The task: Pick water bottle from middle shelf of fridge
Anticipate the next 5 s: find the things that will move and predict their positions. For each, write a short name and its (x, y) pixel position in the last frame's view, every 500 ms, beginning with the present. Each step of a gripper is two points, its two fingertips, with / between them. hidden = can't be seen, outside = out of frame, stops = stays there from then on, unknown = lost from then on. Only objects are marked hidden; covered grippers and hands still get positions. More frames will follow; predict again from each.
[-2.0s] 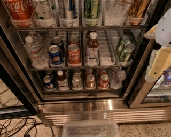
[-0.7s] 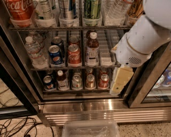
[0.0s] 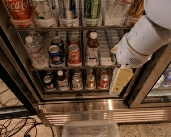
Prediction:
robot gripper with yellow fingers: (113, 94)/(111, 51) (77, 104)/(81, 60) (53, 106)/(61, 62) (41, 103)/(51, 59) (39, 105)/(50, 60) (29, 119)/(48, 73) (15, 123)/(41, 79) (6, 118)/(35, 75) (11, 107)/(43, 70) (17, 97)/(52, 66) (26, 88)/(62, 61)

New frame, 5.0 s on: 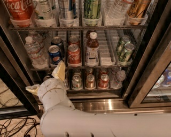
robot gripper with yellow fingers: (26, 88)/(62, 61) (26, 86)/(62, 61) (26, 82)/(63, 59) (25, 76)/(61, 56) (22, 74)/(57, 56) (21, 70)/(49, 56) (23, 65)/(43, 56) (24, 63)/(42, 55) (24, 63)/(42, 55) (26, 61)/(44, 54) (28, 58)/(45, 51)

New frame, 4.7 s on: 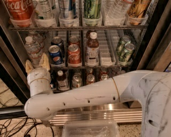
clear water bottle with white cap: (36, 53) (36, 53) (36, 52) (36, 52) (36, 52) (35, 52) (34, 52) (32, 52) (30, 54) (38, 55) (46, 56)
clear water bottle with white cap: (38, 44) (38, 44) (38, 44) (38, 44) (38, 44) (38, 44) (38, 44) (37, 45) (37, 47) (35, 51) (34, 55)
clear water bottle with white cap: (43, 36) (43, 36) (43, 36) (43, 36) (43, 36) (43, 36) (43, 36) (43, 37) (41, 39) (39, 42) (37, 45)
robot gripper with yellow fingers: (27, 60)/(44, 53) (28, 57)/(46, 50) (29, 56)/(46, 49) (29, 55)/(45, 49) (30, 55)/(45, 50) (29, 55)/(44, 50) (28, 55)/(43, 49) (25, 55)/(41, 49) (24, 57)/(40, 50) (31, 61)/(48, 52) (39, 64)/(55, 55)

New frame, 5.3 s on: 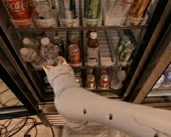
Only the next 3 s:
clear water bottle with white cap: (51, 56) (58, 53) (71, 48) (67, 49) (67, 49) (73, 47) (75, 47)
robot gripper with yellow fingers: (44, 66)/(61, 57) (50, 62)/(67, 54) (63, 56)/(80, 50) (60, 59)/(77, 51) (59, 58)/(76, 51) (65, 57)/(82, 49) (67, 56)/(83, 49)

